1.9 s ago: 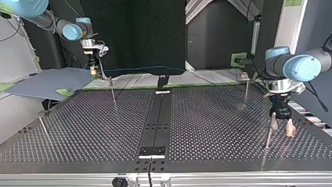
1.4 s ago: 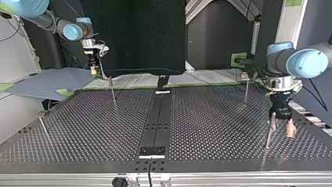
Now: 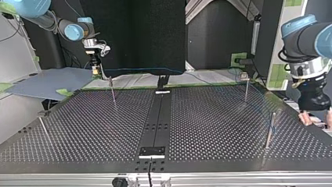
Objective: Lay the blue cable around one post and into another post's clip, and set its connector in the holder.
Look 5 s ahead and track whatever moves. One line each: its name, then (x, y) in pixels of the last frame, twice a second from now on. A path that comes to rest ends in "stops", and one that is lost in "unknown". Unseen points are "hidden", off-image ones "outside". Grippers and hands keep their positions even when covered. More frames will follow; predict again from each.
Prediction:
robot's left gripper: (317, 118) (325, 126) (309, 114) (299, 113) (298, 114) (298, 114) (300, 113) (306, 112) (313, 111) (318, 110) (329, 115)

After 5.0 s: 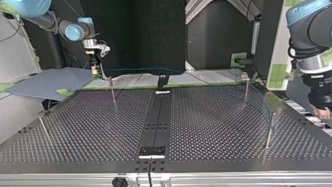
robot's left gripper: (329, 115) outside outside outside (330, 128) (308, 130) (298, 131) (256, 119) (228, 101) (210, 81) (197, 60)

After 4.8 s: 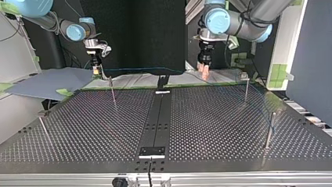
robot's left gripper: (203, 69) (184, 62) (162, 65) (142, 59) (127, 46) (117, 31) (131, 39) (123, 52) (126, 57) (126, 62) (131, 68)

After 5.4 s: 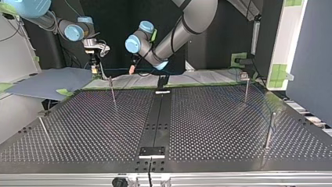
blue cable: (203, 82) (202, 84) (201, 85) (199, 86) (198, 88) (198, 89) (197, 90) (197, 91) (197, 93) stops
robot's left gripper: (134, 66) (132, 69) (131, 73) (126, 72) (128, 75) (130, 76) (131, 74) (134, 78) (136, 81) (137, 84) (137, 84)
robot's right gripper: (96, 70) (95, 70) (91, 69) (87, 70) (86, 71) (83, 71) (80, 74) (80, 75) (79, 77) (77, 78) (76, 79)

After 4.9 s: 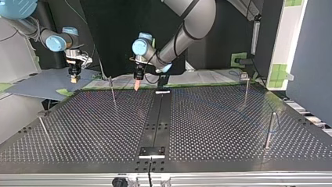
robot's left gripper: (137, 84) (132, 82) (130, 75) (130, 68) (129, 75) (128, 72) (128, 72) (129, 73) stops

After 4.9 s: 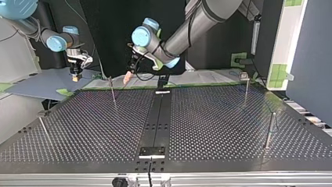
robot's left gripper: (129, 75) (130, 70) (133, 60) (155, 62) (180, 64) (201, 71) (225, 79) (241, 89) (275, 103) (293, 105) (284, 112)

